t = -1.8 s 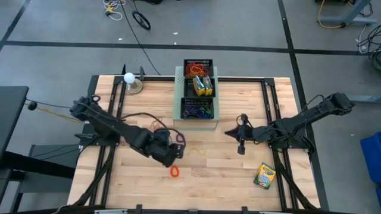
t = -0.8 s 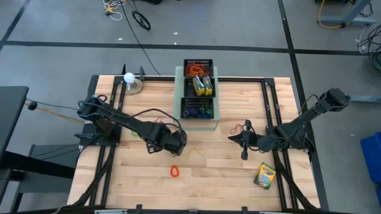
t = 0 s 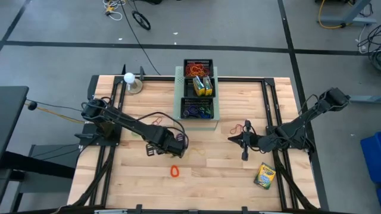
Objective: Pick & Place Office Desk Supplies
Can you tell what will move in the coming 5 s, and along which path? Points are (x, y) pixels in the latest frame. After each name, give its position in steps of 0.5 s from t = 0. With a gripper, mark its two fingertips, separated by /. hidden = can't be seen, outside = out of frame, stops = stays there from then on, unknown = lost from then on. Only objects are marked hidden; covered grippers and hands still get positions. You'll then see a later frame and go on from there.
yellow crayon box: (171, 150) (171, 120) (172, 96) (179, 93) (186, 90) (192, 87) stops
yellow crayon box: (199, 86) (199, 86) (199, 86) (202, 86) (204, 86) stops
robot's left gripper: (167, 149)/(172, 148) (158, 137)/(162, 138) (167, 86)/(171, 85) (185, 82)/(189, 81) (188, 84)/(191, 83) (184, 86)/(188, 85) (185, 85)/(191, 84) (191, 84)/(199, 84) (189, 81)/(194, 83) (186, 88)/(186, 88) (195, 84)/(195, 84)

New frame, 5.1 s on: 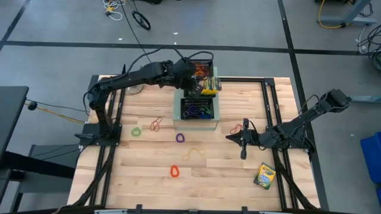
red rubber band: (237, 129) (237, 129) (237, 129) (237, 129) (237, 129) (237, 129) (237, 129) (237, 129) (236, 129) hidden (226, 92)
robot's left gripper: (195, 84)/(195, 84) (188, 96)/(188, 96) (177, 109)/(177, 109) (174, 107)/(174, 107) stops
robot's right gripper: (226, 137)/(226, 137) (226, 137)/(226, 137) (231, 133)/(231, 133) (237, 131)/(240, 127) (235, 126)/(239, 121) (243, 127)/(247, 122) (242, 134)/(247, 128) (240, 131)/(245, 126) (239, 128)/(241, 126) (240, 131)/(240, 131) (230, 100)/(230, 100)

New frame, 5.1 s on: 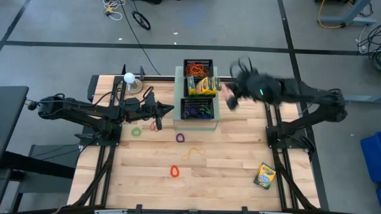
red rubber band: (226, 92) (203, 68) (196, 70) stops
robot's left gripper: (174, 107)/(174, 107) (174, 107)/(174, 107) (174, 107)/(174, 107) (174, 107)/(174, 107) (174, 104)/(174, 104) (176, 116)/(176, 117) (163, 111)/(163, 111) (143, 118)/(144, 120) (138, 125)/(142, 130) (134, 131)/(137, 136) (138, 134)/(138, 136)
robot's right gripper: (226, 85)/(226, 85) (203, 57)/(203, 57) (198, 64)/(200, 61) (221, 75)/(223, 71) (229, 103)/(229, 103) (224, 111)/(224, 111) stops

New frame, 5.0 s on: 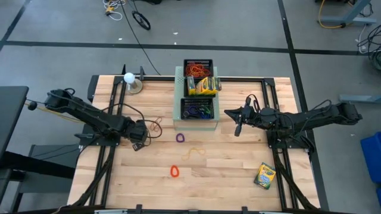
green hair tie: hidden hidden (182, 73) (190, 90) (198, 105) (195, 113) stops
robot's left gripper: (138, 134)/(138, 136) (153, 110)/(153, 110) (179, 71)/(180, 71) (187, 77)/(187, 78) (195, 107)/(195, 108) (185, 108)/(185, 114) (174, 123)/(174, 123) (166, 122)/(166, 123) (171, 119)/(171, 120) stops
robot's right gripper: (224, 111)/(224, 110) (224, 111)/(224, 110) (224, 110)/(224, 110) (224, 111)/(224, 111) (224, 110)/(224, 110) (224, 111)/(224, 110) (223, 111)/(224, 111) (218, 123)/(218, 122) (204, 146)/(206, 141) (198, 152)/(200, 144) (196, 152)/(197, 148)

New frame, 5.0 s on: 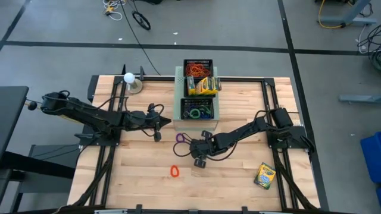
yellow rubber band: (194, 153) (193, 153) (197, 110) (198, 77) (198, 72) (197, 68) (195, 59) (200, 58) (196, 68) (198, 71) (198, 71)
robot's left gripper: (171, 120)/(171, 121) (171, 120)/(171, 121) (171, 120)/(171, 121) (171, 120)/(171, 121) (171, 120)/(171, 121) (171, 120)/(171, 121) (171, 120)/(171, 121) (171, 120)/(171, 121) (171, 120)/(172, 121) (172, 122)/(172, 123) (169, 143)/(169, 143)
robot's right gripper: (196, 152)/(197, 148) (194, 149)/(194, 149) (194, 108)/(194, 107) (205, 57)/(205, 57) (203, 60)/(203, 60) (199, 54)/(199, 54) (198, 42)/(198, 42) (201, 45)/(201, 45) (198, 58)/(198, 57) (204, 56)/(210, 51) (221, 90)/(221, 89)

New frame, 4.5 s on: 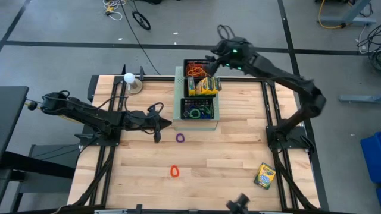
orange hair tie: (174, 171) (174, 171) (174, 171) (174, 171) (174, 170) (175, 160) (186, 135) (194, 111) (192, 107) stops
robot's left gripper: (172, 122)/(172, 123) (169, 143)/(169, 143) (170, 158)/(170, 161) (174, 164)/(173, 170) (174, 163)/(174, 167) (173, 158)/(173, 158) (186, 136)/(186, 136) (191, 107)/(191, 107) (187, 100)/(189, 104) (170, 100)/(172, 104) (154, 117)/(155, 119)
robot's right gripper: (204, 56)/(210, 51) (221, 90)/(221, 89) (219, 115)/(220, 115) (220, 119)/(220, 118) stops

